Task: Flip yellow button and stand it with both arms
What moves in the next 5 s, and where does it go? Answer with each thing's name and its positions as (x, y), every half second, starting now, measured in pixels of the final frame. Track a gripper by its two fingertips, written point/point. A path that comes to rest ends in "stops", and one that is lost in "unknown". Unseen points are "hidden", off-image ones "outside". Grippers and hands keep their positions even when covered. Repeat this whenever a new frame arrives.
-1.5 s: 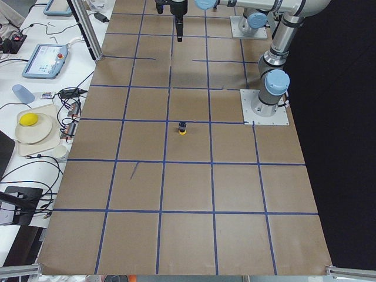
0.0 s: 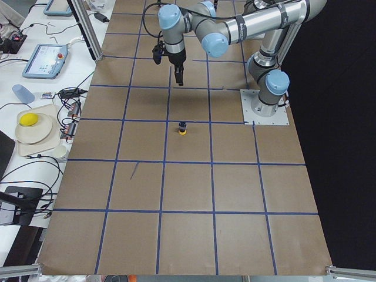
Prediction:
yellow push button with black body: (182, 128) (180, 126) (178, 124) (176, 122) (174, 87) (172, 56) hidden hidden hidden hidden hidden
robot's left gripper: (180, 100)/(182, 85) (177, 129)/(182, 115) (181, 132)/(185, 120) (177, 123)/(179, 118) (172, 91)/(174, 86) (174, 51)/(176, 46) (178, 13)/(180, 9) (182, 3)/outside outside stops

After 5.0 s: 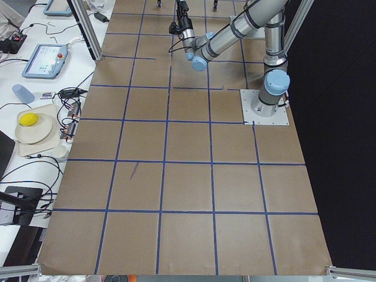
robot's left gripper: outside outside outside (178, 0)/outside (179, 0)/outside (180, 6)/outside (171, 8)/outside (175, 32)/(174, 19) (175, 43)/(173, 31) (178, 42)/(176, 31) (180, 42)/(178, 31)
robot's right gripper: outside outside outside outside outside outside outside outside outside outside (185, 0)/outside

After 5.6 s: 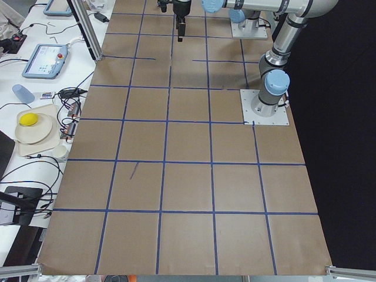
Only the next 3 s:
robot's right gripper: (186, 1)/outside (187, 1)/outside (187, 2)/outside outside outside outside outside

